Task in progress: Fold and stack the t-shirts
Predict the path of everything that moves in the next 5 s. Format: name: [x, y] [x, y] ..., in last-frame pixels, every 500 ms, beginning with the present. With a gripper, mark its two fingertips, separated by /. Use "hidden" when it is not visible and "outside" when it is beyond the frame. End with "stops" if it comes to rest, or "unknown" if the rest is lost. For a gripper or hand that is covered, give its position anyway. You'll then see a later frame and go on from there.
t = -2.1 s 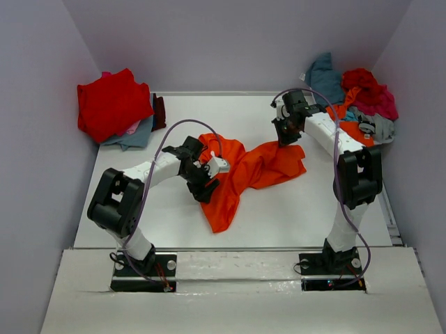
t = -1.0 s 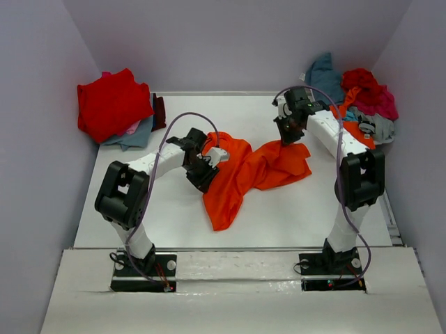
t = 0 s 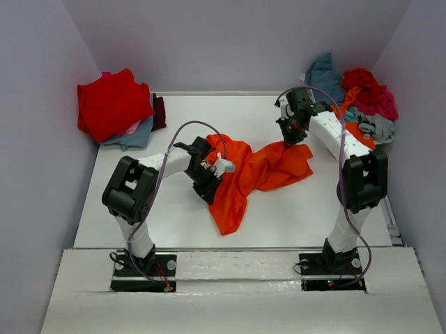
orange t-shirt: [249, 173] [249, 168] [251, 166] [254, 169] [259, 173] [257, 174] [252, 174] [247, 171] [245, 167] [248, 165] [250, 163]
robot's left gripper: [212, 202]/[213, 203] [207, 184]/[207, 184] [192, 160]/[192, 160] [180, 160]/[180, 160] [170, 163]/[170, 163] [162, 161]/[162, 161] [156, 159]/[156, 159] [146, 151]/[146, 151] [141, 140]/[141, 140] [150, 131]/[150, 131] [159, 142]/[159, 142]
robot's right gripper: [287, 146]/[287, 146] [290, 143]/[290, 143] [295, 137]/[295, 137] [306, 144]/[306, 144] [316, 148]/[316, 148] [320, 146]/[320, 146] [318, 147]/[318, 147] [320, 142]/[320, 142] [318, 135]/[318, 135] [313, 135]/[313, 135] [309, 139]/[309, 139]

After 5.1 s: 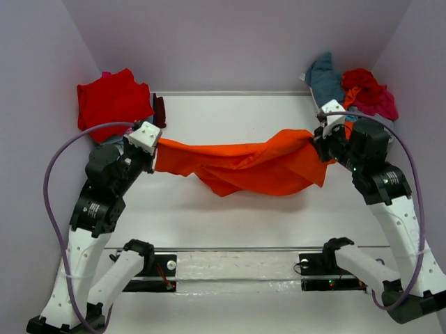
orange t-shirt: [251, 163] [241, 169] [231, 184] [236, 183] stops
robot's left gripper: [156, 140]/[156, 140] [143, 137]/[143, 137] [167, 136]/[167, 136] [179, 143]/[179, 143] [179, 149]/[179, 149] [173, 154]/[183, 158] stops
robot's right gripper: [310, 136]/[310, 136] [309, 139]/[309, 139] [289, 144]/[302, 136] [278, 144]/[290, 138] [273, 144]/[285, 139] [271, 152]/[282, 148] [267, 151]/[276, 148] [265, 146]/[274, 143] [265, 149]/[274, 147] [265, 151]/[273, 149] [266, 153]/[271, 152]

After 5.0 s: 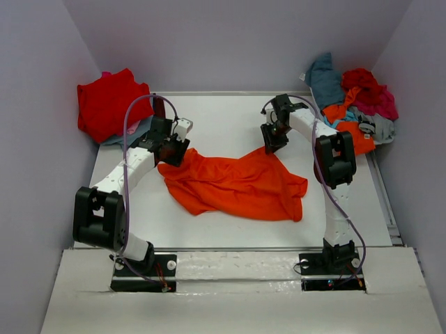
orange t-shirt: [237, 184] [237, 184] [241, 179] [244, 174] [247, 170] [247, 170] [247, 170] [247, 169] [241, 164] [241, 155] [242, 151]
robot's left gripper: [171, 156]/[181, 161] [172, 156]/[182, 161] [171, 157]/[181, 161] [168, 157]/[175, 160] [164, 155]/[174, 158] [171, 170]/[180, 174] [178, 175]/[179, 175] [172, 150]/[172, 150] [170, 121]/[170, 121] [175, 113]/[175, 113] [175, 119]/[186, 123]
robot's right gripper: [266, 153]/[271, 152] [269, 153]/[269, 153] [276, 136]/[276, 136] [288, 122]/[288, 122] [290, 124]/[290, 124] [290, 124]/[290, 124] [290, 124]/[290, 124] [290, 127]/[290, 127] [290, 123]/[290, 123] [292, 110]/[292, 110] [292, 105]/[293, 105]

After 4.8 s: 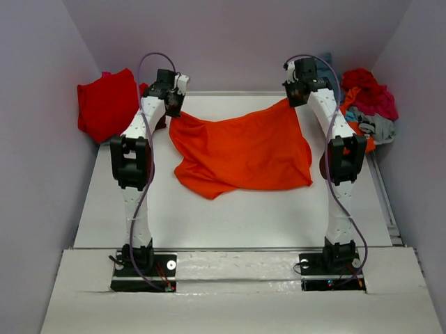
robot's left gripper: [177, 116]/[177, 116] [181, 120]/[198, 127] [172, 144]/[189, 152] [173, 168]/[188, 176] [177, 167]/[191, 173] [182, 132]/[196, 139] [171, 137]/[185, 142] [169, 131]/[184, 136] [168, 131]/[184, 136] [167, 125]/[183, 130] [169, 122]/[185, 128]
robot's right gripper: [294, 104]/[294, 104] [284, 111]/[301, 106] [287, 123]/[305, 118] [289, 154]/[304, 150] [287, 147]/[301, 144] [282, 127]/[296, 123] [286, 130]/[299, 126] [286, 128]/[299, 125] [282, 131]/[295, 128] [285, 119]/[299, 116] [285, 124]/[299, 121]

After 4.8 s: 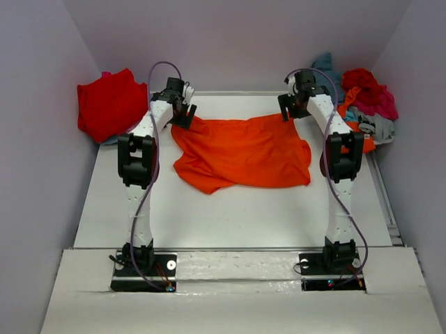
orange t-shirt: [241, 152] [241, 152] [241, 152] [241, 152] [241, 152] [241, 152] [241, 152] [242, 153] [240, 152] [235, 150] [231, 148]
robot's left gripper: [169, 123]/[185, 129] [169, 115]/[185, 122] [171, 117]/[186, 123] [175, 118]/[189, 123] [177, 121]/[190, 126] [183, 124]/[185, 125] [178, 122]/[191, 127] [186, 126]/[197, 130] [194, 130]/[194, 130] [185, 120]/[185, 120] [182, 110]/[182, 110]
robot's right gripper: [285, 120]/[299, 117] [286, 122]/[301, 118] [286, 118]/[300, 114] [285, 118]/[297, 115] [285, 122]/[294, 121] [287, 122]/[292, 121] [287, 122]/[292, 121] [287, 123]/[292, 122] [287, 123]/[293, 123] [291, 118]/[295, 117] [292, 112]/[296, 111]

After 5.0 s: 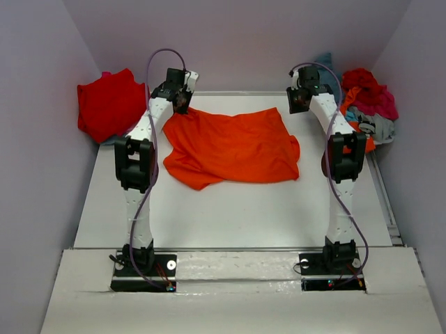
orange t-shirt: [231, 148] [231, 148] [232, 148] [232, 149] [233, 149] [233, 146] [232, 144] [233, 144] [232, 151] [226, 157] [226, 165]
robot's left gripper: [182, 110]/[182, 110] [185, 119]/[185, 119] [192, 121]/[192, 121] [192, 123]/[192, 123] [190, 124]/[190, 124] [184, 116]/[184, 116] [173, 107]/[173, 107] [160, 119]/[160, 119] [152, 124]/[152, 124] [140, 131]/[140, 131] [130, 139]/[130, 139]
robot's right gripper: [292, 112]/[296, 111] [284, 116]/[289, 115] [277, 117]/[282, 116] [270, 120]/[274, 119] [275, 120]/[275, 120] [285, 106]/[285, 106] [297, 105]/[297, 105] [308, 105]/[308, 105] [313, 117]/[313, 117] [324, 117]/[324, 117] [331, 126]/[331, 126]

